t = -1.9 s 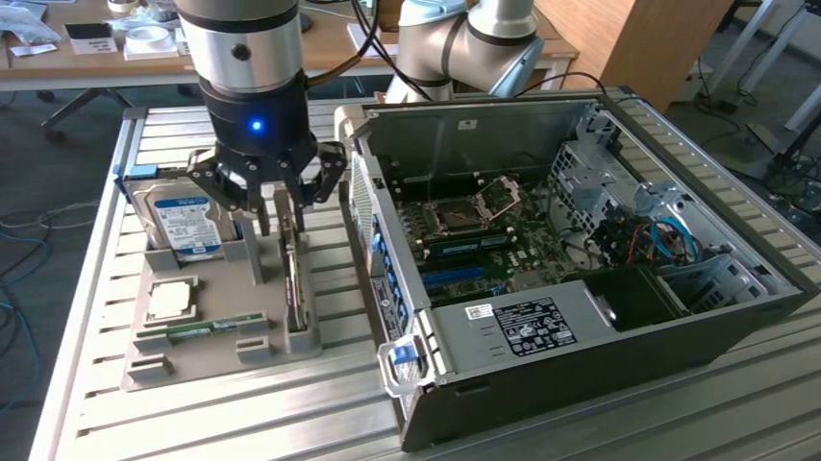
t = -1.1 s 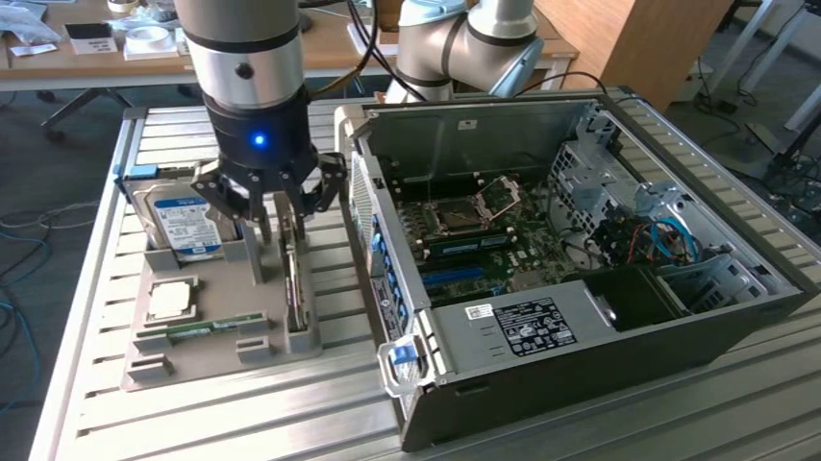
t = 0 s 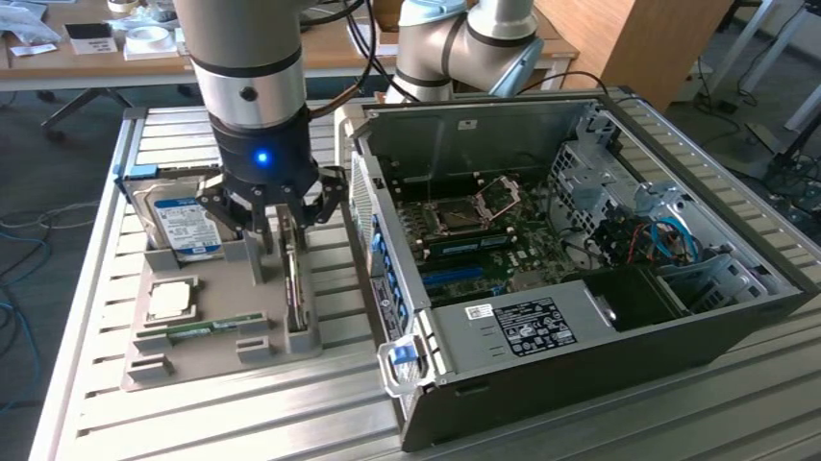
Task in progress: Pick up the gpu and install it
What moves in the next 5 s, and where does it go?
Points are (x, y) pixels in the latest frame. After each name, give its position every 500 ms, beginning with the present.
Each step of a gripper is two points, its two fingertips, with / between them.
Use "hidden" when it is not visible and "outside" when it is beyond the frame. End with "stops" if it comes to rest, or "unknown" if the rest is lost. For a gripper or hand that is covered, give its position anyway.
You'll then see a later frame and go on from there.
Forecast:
gripper: (302, 246)/(273, 249) (301, 247)/(272, 250) (302, 251)/(272, 254) (303, 256)/(274, 259) (303, 259)/(275, 262) (304, 261)/(275, 264) (304, 265)/(276, 268) (305, 268)/(277, 272) stops

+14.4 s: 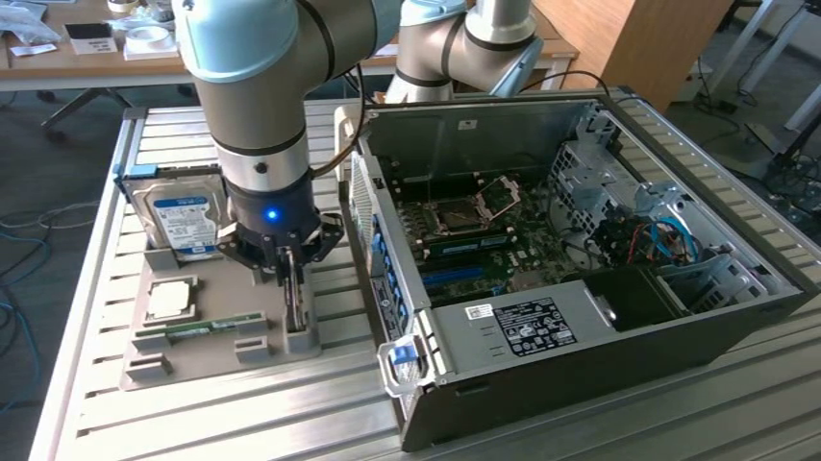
graphics card: (290, 266) (290, 265) (289, 262) (289, 260) (288, 256) (288, 251) (287, 246) (286, 243) (285, 239) (285, 235) (284, 230)
gripper: (299, 279)/(285, 280) (299, 277)/(285, 279) (299, 273)/(284, 274) (298, 269)/(284, 271) (297, 265)/(283, 266) (297, 259)/(281, 260) (296, 253)/(280, 255) (295, 250)/(280, 252) (295, 247)/(279, 249) (294, 243)/(279, 245) (293, 238)/(278, 240)

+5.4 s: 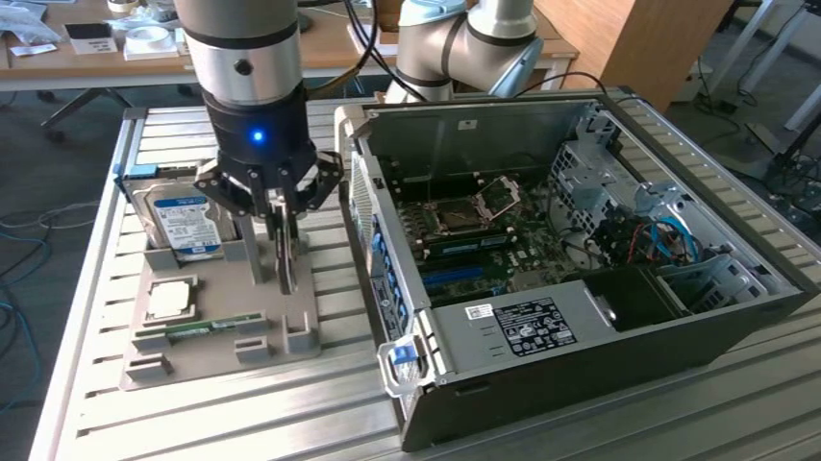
graphics card: (283, 227) (283, 223) (282, 218) (280, 211) (279, 202) (278, 194) (277, 186) (276, 177) (274, 169) (273, 162) (272, 157)
gripper: (293, 234)/(277, 235) (292, 229)/(276, 231) (292, 224)/(275, 226) (291, 218)/(274, 220) (289, 210)/(272, 211) (288, 201)/(271, 202) (287, 192)/(269, 193) (286, 183)/(268, 184) (285, 175)/(267, 176) (284, 168)/(265, 169) (284, 162)/(265, 164)

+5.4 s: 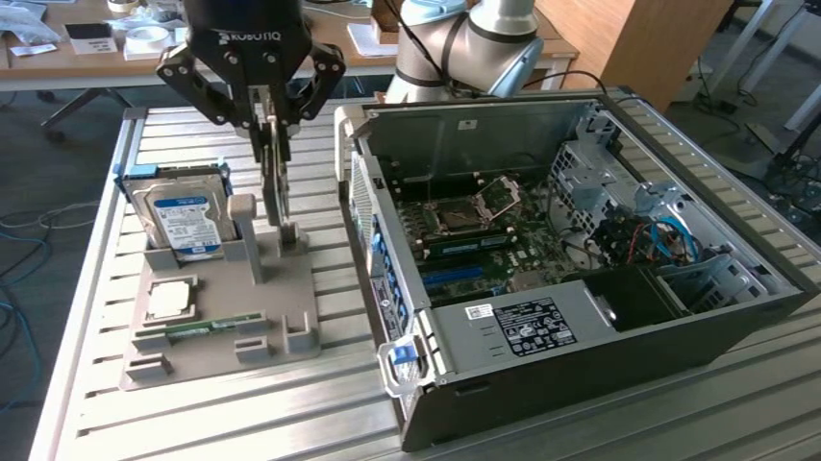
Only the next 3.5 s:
graphics card: (272, 152) (272, 150) (273, 148) (276, 147) (289, 145) (307, 144) (329, 142) (353, 140)
gripper: (283, 159)/(264, 161) (283, 156)/(264, 157) (283, 156)/(264, 157) (286, 155)/(266, 157) (298, 154)/(279, 155) (316, 152)/(297, 153) (334, 150)/(316, 151) (356, 148)/(338, 149)

